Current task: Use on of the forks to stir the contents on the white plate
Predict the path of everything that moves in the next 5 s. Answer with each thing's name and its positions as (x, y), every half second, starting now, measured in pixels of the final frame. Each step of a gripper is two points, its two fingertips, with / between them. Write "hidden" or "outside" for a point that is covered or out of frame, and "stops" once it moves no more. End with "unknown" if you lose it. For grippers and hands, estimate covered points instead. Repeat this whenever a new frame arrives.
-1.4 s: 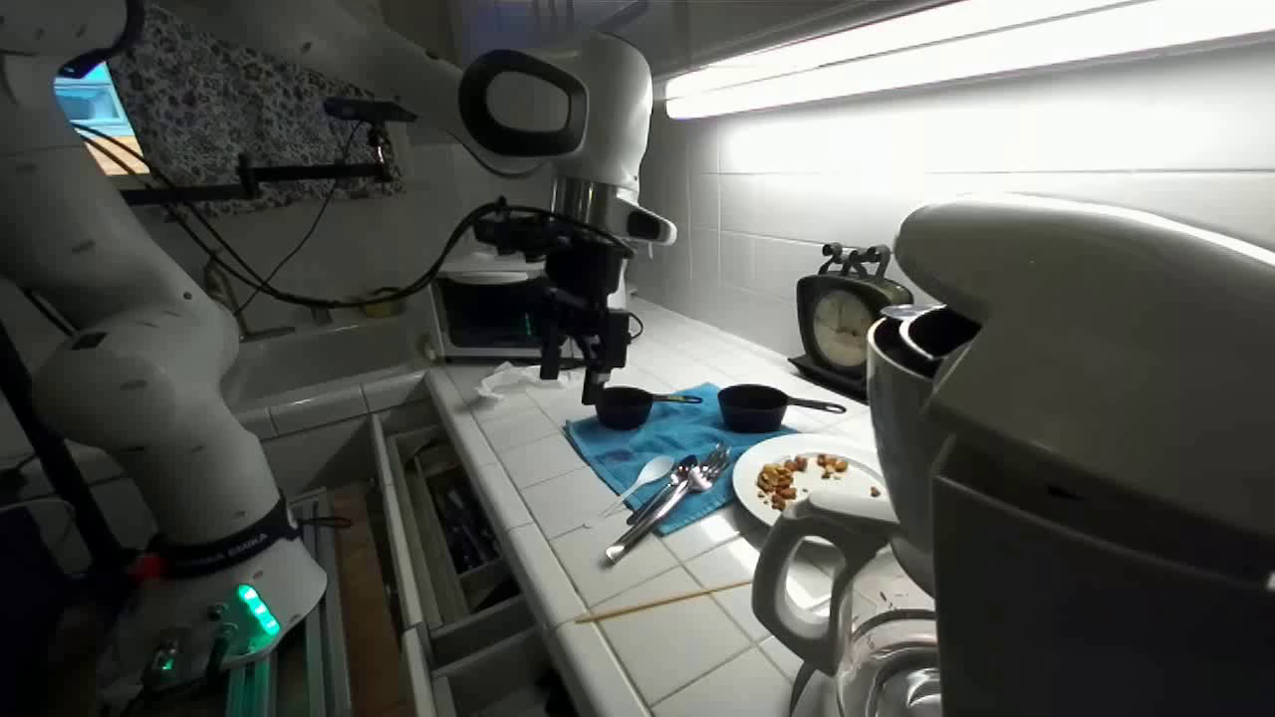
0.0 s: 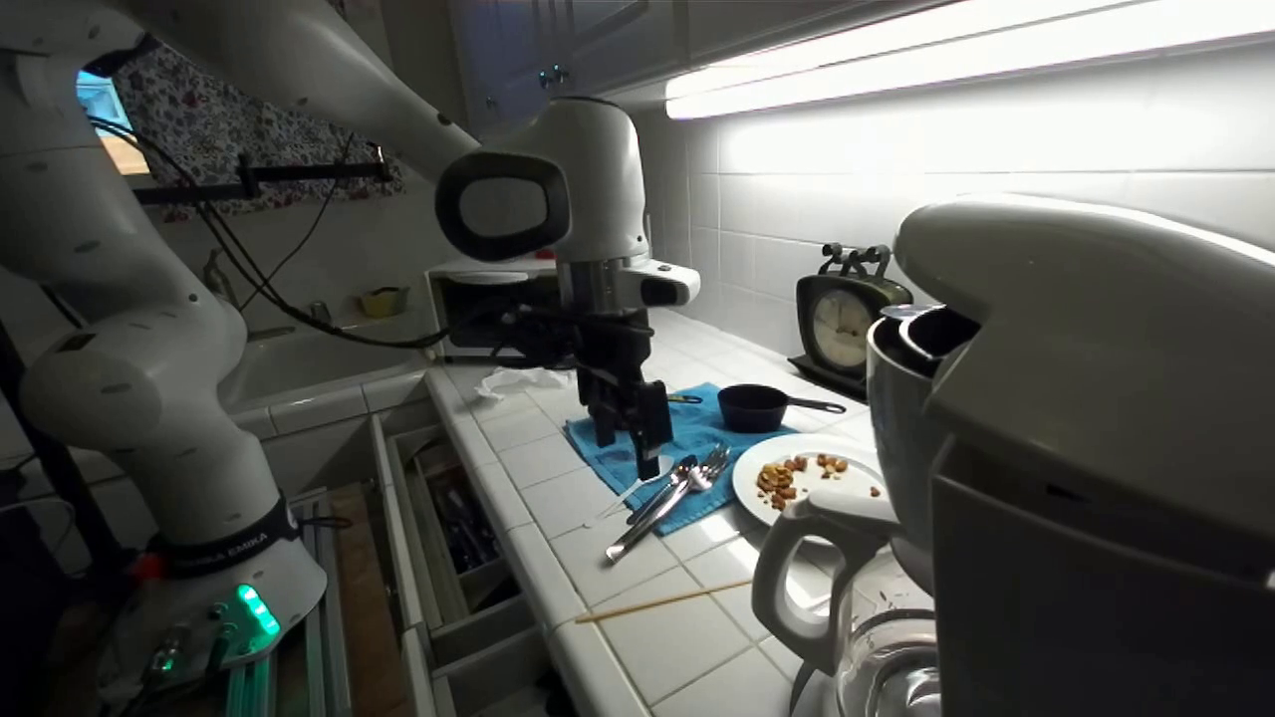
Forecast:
gripper: (647, 477)/(608, 447) (652, 508)/(603, 480) (665, 527)/(605, 505) (664, 534)/(626, 522) (662, 528)/(650, 525) (663, 529)/(650, 526) (654, 516)/(642, 511) (646, 520)/(635, 513) (658, 510)/(649, 503) (668, 500)/(653, 487) (671, 501)/(636, 470)

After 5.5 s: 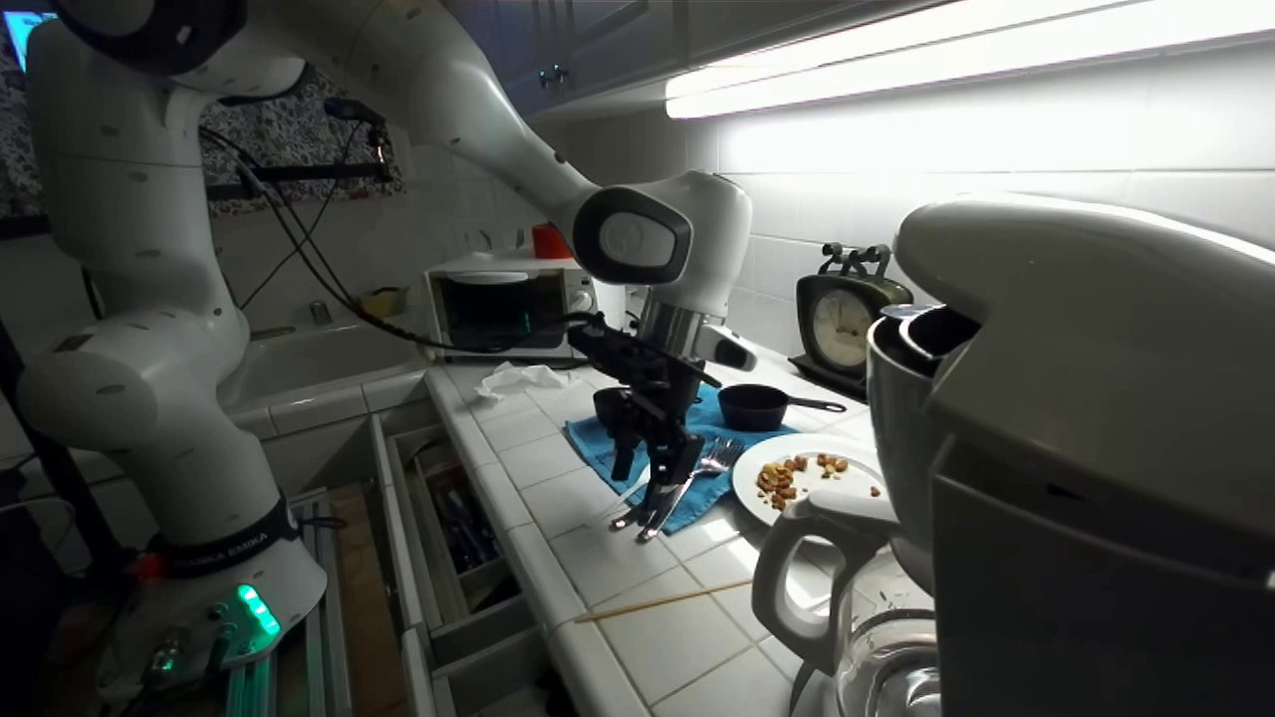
gripper: (650, 509)/(620, 481) (668, 513)/(640, 490) (674, 505)/(652, 489) (672, 500)/(652, 486) (668, 497)/(655, 488) (667, 497)/(656, 488) (666, 486)/(664, 485) (666, 486)/(663, 485) (667, 487)/(663, 485) (681, 500)/(664, 488) (681, 495)/(673, 490)

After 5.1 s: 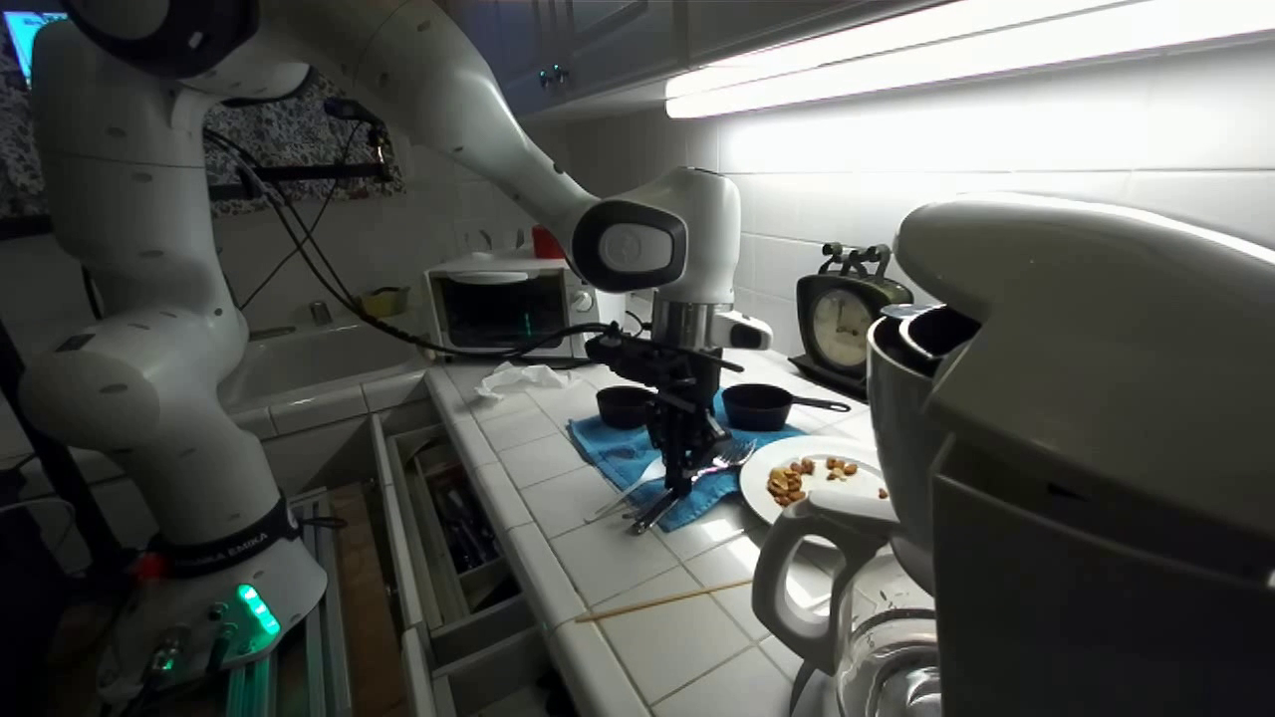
silver fork: (689, 482) (685, 481) (675, 471) (657, 453) (662, 443) (678, 444) (688, 453) (718, 456) (750, 458) (782, 460) (795, 459)
gripper: (681, 494)/(674, 490) (680, 488)/(677, 486) (676, 478)/(673, 476) (652, 451)/(649, 449) (658, 449)/(653, 448) (680, 451)/(675, 451) (685, 456)/(680, 455) (729, 454)/(723, 454) (758, 465)/(752, 466) (791, 461)/(784, 462) (800, 454)/(795, 455)

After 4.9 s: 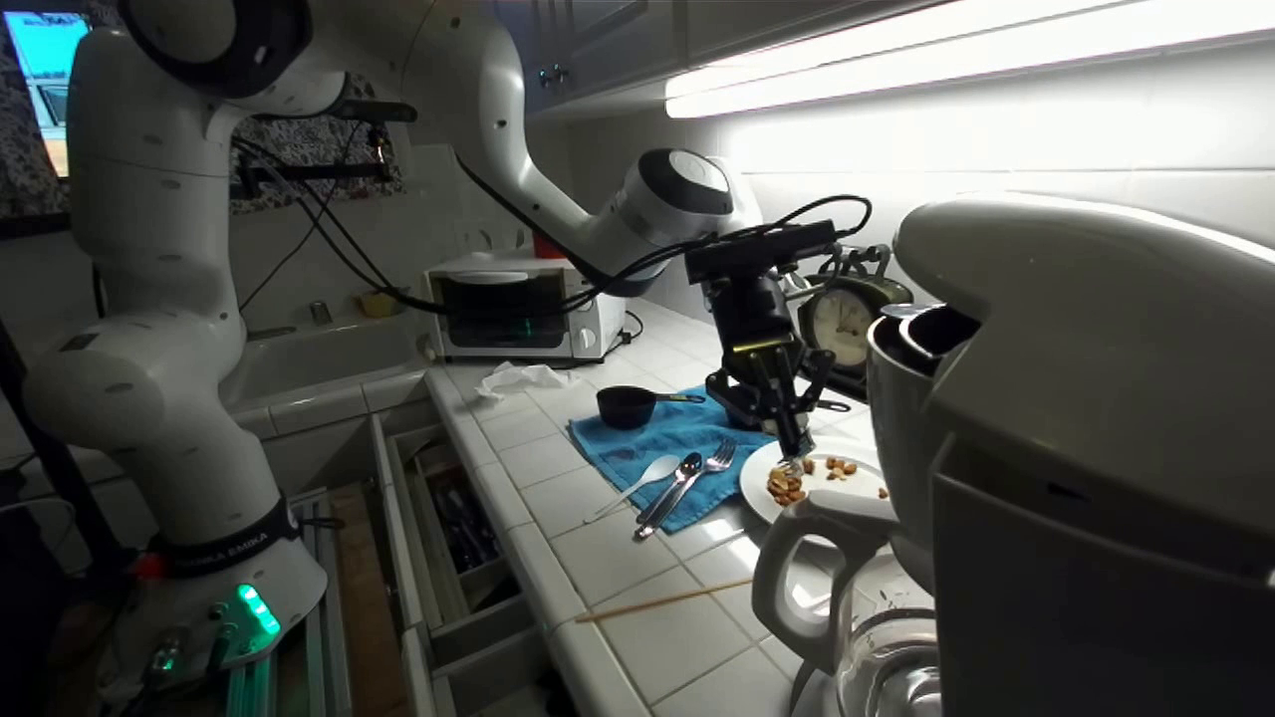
silver fork: (795, 458) (797, 462) (801, 459) (814, 448) (816, 445) (813, 454) (821, 450) (828, 447) (836, 443) stops
gripper: (800, 454)/(794, 456) (802, 460)/(796, 461) (803, 461)/(798, 462) (825, 441)/(819, 442) (822, 441)/(816, 443) (820, 453)/(815, 454) (844, 431)/(838, 433) (850, 433)/(845, 435) (844, 443)/(840, 445) (859, 430)/(854, 432) (845, 427)/(839, 429)

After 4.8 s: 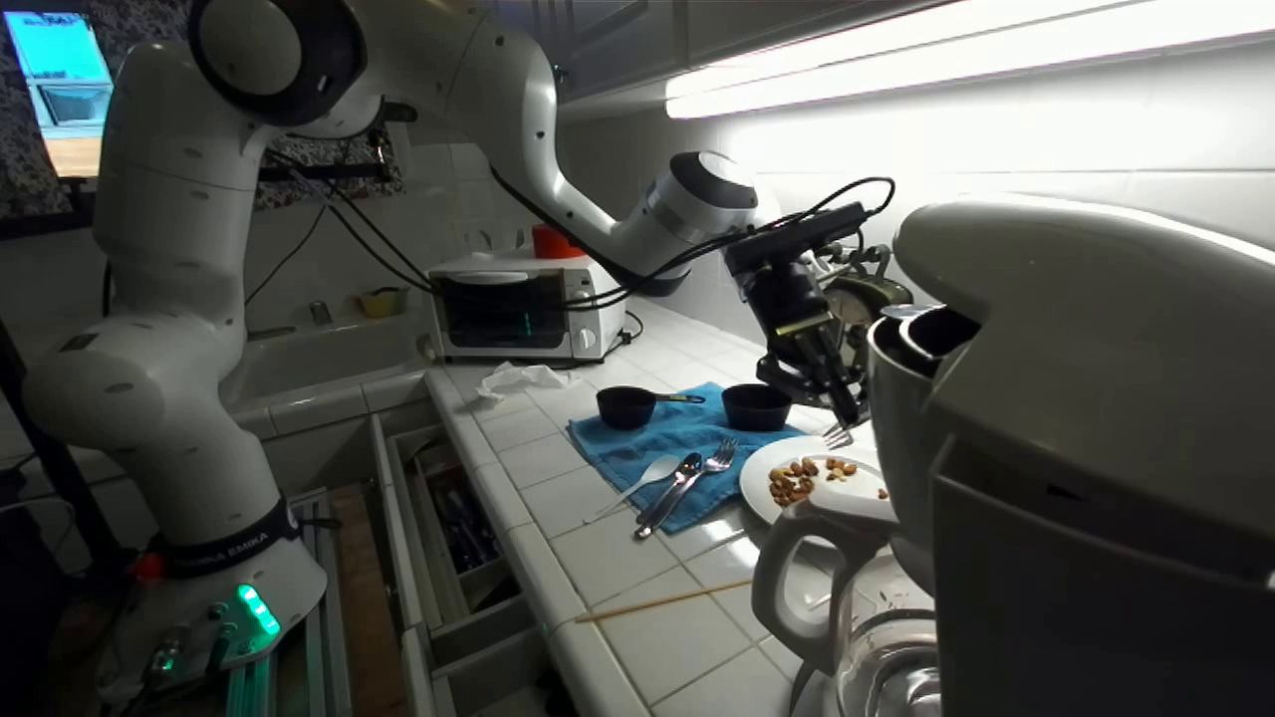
silver fork: (849, 426) (817, 447) (813, 447) (810, 447) (803, 452) (791, 463) (782, 471) (787, 465) (785, 480) (792, 474) (798, 471)
gripper: (857, 421)/(852, 423) (822, 443)/(817, 445) (806, 456)/(800, 457) (809, 450)/(804, 451) (811, 443)/(805, 445) (794, 460)/(788, 462) (787, 469)/(782, 470) (792, 464)/(787, 465) (792, 480)/(786, 481) (797, 479)/(792, 481) (805, 473)/(800, 474)

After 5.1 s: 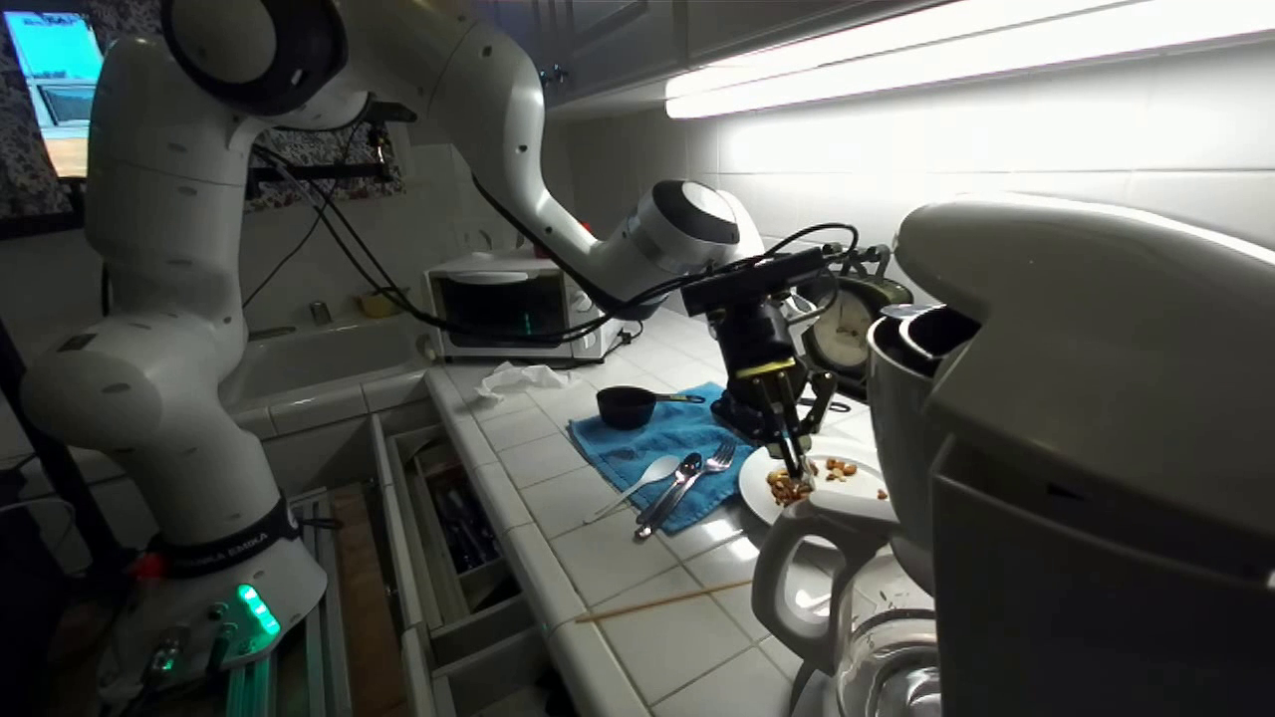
silver fork: (799, 470) (811, 459) (819, 452) (814, 455) (810, 457) (818, 449) (811, 456) (802, 461) (780, 452) (714, 420) (652, 413)
gripper: (805, 475)/(799, 476) (808, 475)/(802, 476) (828, 450)/(823, 452) (814, 463)/(809, 464) (812, 469)/(807, 470) (821, 454)/(816, 455) (816, 460)/(810, 462) (808, 472)/(803, 473) (786, 457)/(781, 458) (721, 416)/(717, 416) (654, 405)/(650, 404)

